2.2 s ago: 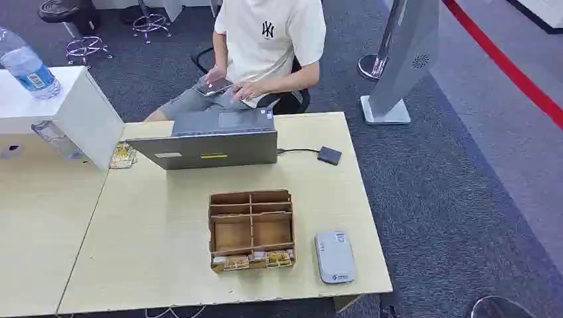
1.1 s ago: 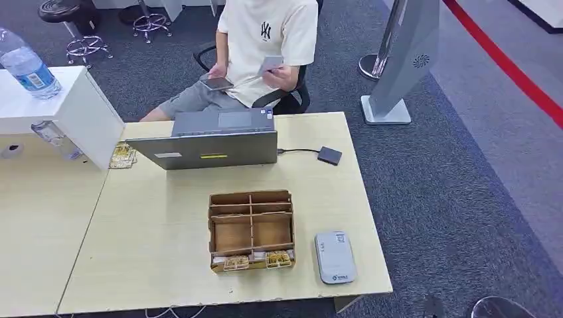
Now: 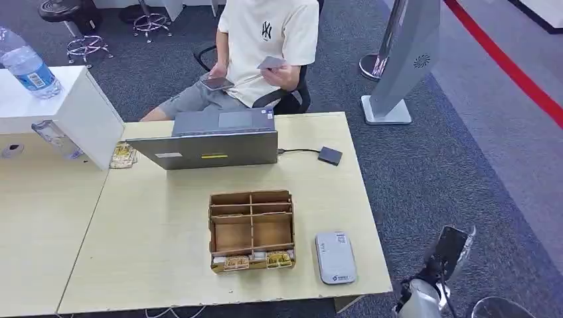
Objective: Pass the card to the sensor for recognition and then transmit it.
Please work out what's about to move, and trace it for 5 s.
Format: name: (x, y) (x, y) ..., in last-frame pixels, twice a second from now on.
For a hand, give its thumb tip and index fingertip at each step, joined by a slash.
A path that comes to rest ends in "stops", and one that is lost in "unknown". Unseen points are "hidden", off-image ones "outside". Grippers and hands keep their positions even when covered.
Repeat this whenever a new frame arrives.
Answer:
white ID card: (272, 63) (276, 76) (295, 109) (309, 133) (299, 123) (304, 139) (314, 164) (325, 189) (336, 214) (344, 219) (350, 224)
robot hand: (437, 249)/(473, 227) (376, 191)/(419, 161) (321, 165)/(352, 110) (307, 141)/(314, 95) (299, 130)/(297, 119) (302, 143)/(303, 131) (315, 168)/(319, 155) (328, 192)/(335, 179) (341, 217)/(351, 203) (349, 220)/(357, 204) (356, 224)/(362, 208)
human hand on the right: (272, 69)/(262, 71) (276, 79)/(266, 82) (293, 106)/(292, 110) (307, 127)/(317, 131) (296, 116)/(308, 121) (294, 101)/(302, 118) (272, 88)/(278, 102) (250, 75)/(254, 86) (228, 62)/(230, 69) stops

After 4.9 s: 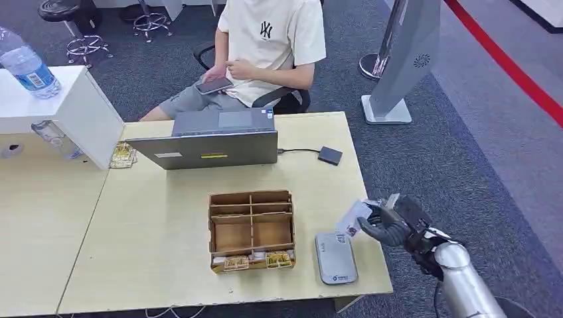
white ID card: (355, 219) (333, 243) (336, 237) (341, 236) (345, 242) (344, 244) (344, 243) (347, 246) (347, 250) (343, 219) (349, 191)
robot hand: (360, 220)/(368, 204) (339, 242)/(341, 223) (342, 236)/(344, 218) (347, 234)/(349, 217) (352, 240)/(353, 222) (349, 242)/(350, 224) (349, 242)/(350, 224) (352, 245)/(353, 226) (352, 249)/(353, 230) (348, 220)/(353, 204) (354, 194)/(366, 181)
human hand on the right: (227, 62)/(230, 69) (227, 62)/(230, 69) (227, 62)/(230, 69) (227, 62)/(230, 69) (227, 62)/(230, 69) (227, 62)/(230, 69) (227, 62)/(230, 69) (227, 62)/(230, 69) (227, 62)/(230, 69) (227, 62)/(230, 69) (230, 48)/(230, 53)

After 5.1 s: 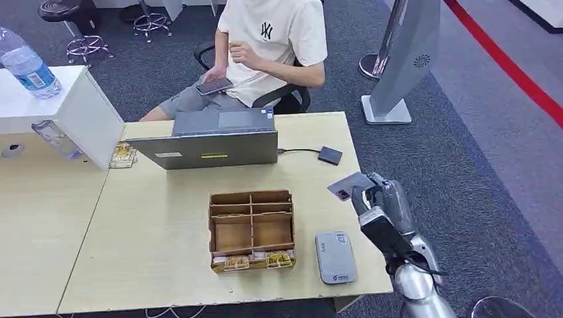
white ID card: (351, 186) (293, 142) hidden (280, 102) (252, 65) hidden hidden hidden hidden hidden hidden
robot hand: (356, 189)/(369, 177) (299, 146)/(301, 135) (269, 128)/(266, 115) (276, 118)/(275, 101) (256, 171)/(256, 118) (245, 214)/(245, 152) (237, 250)/(238, 189) (243, 249)/(242, 202) (251, 239)/(249, 208) (259, 229)/(256, 213) (263, 226)/(261, 211)
human hand on the right: (231, 45)/(230, 49) (270, 84)/(274, 104) (265, 112)/(261, 131) (276, 100)/(278, 111) (257, 62)/(257, 69) (243, 56)/(243, 63) (233, 60)/(234, 67) (234, 58)/(234, 64) (236, 54)/(237, 60) (239, 50)/(239, 56) (238, 49)/(238, 56)

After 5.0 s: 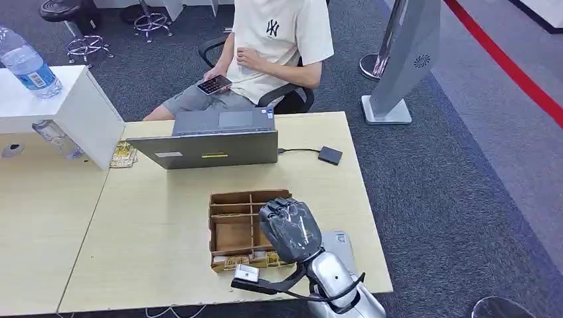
gold patterned card: hidden hidden hidden hidden hidden (272, 205) (267, 197) (270, 184) (277, 168) (267, 109) (255, 95)
robot hand: (263, 226)/(261, 211) (265, 222)/(264, 204) (267, 217)/(267, 191) (270, 216)/(269, 191) (275, 217)/(274, 193) (279, 210)/(280, 197) (275, 202)/(278, 188) (279, 189)/(284, 175) (289, 173)/(294, 159) (260, 129)/(265, 111) (249, 117)/(252, 101)
human hand on the right: (238, 49)/(238, 56) (234, 55)/(234, 62) (232, 55)/(232, 62) (230, 58)/(233, 64) (230, 57)/(231, 62) (231, 55)/(231, 60) (229, 58)/(230, 63) (234, 62)/(233, 69) (242, 68)/(238, 77) (258, 87)/(265, 95) (255, 95)/(267, 103)

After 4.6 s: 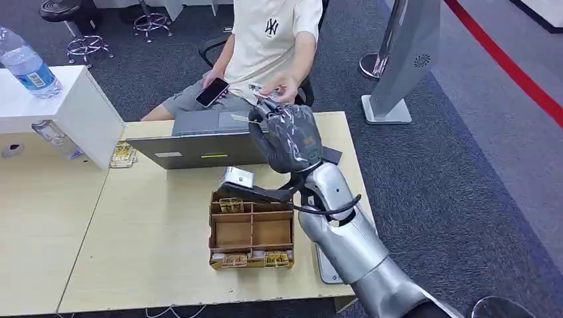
gold patterned card: (264, 95) (252, 95) (261, 82) (236, 56) (232, 52) (236, 54) (239, 54) (242, 53) (244, 53) (245, 53) hidden
robot hand: (252, 119)/(258, 100) (248, 116)/(251, 102) (244, 153)/(247, 104) (210, 192)/(203, 165) (226, 258)/(212, 246) (251, 317)/(232, 312) outside outside outside outside outside
human hand on the right: (261, 91)/(272, 99) (253, 96)/(265, 104) (265, 80)/(265, 86) (244, 57)/(237, 59) (235, 52)/(230, 55) (233, 52)/(232, 57) (235, 51)/(232, 56) (237, 51)/(233, 54) (239, 51)/(235, 54) (239, 53)/(235, 56) (235, 54)/(230, 59)

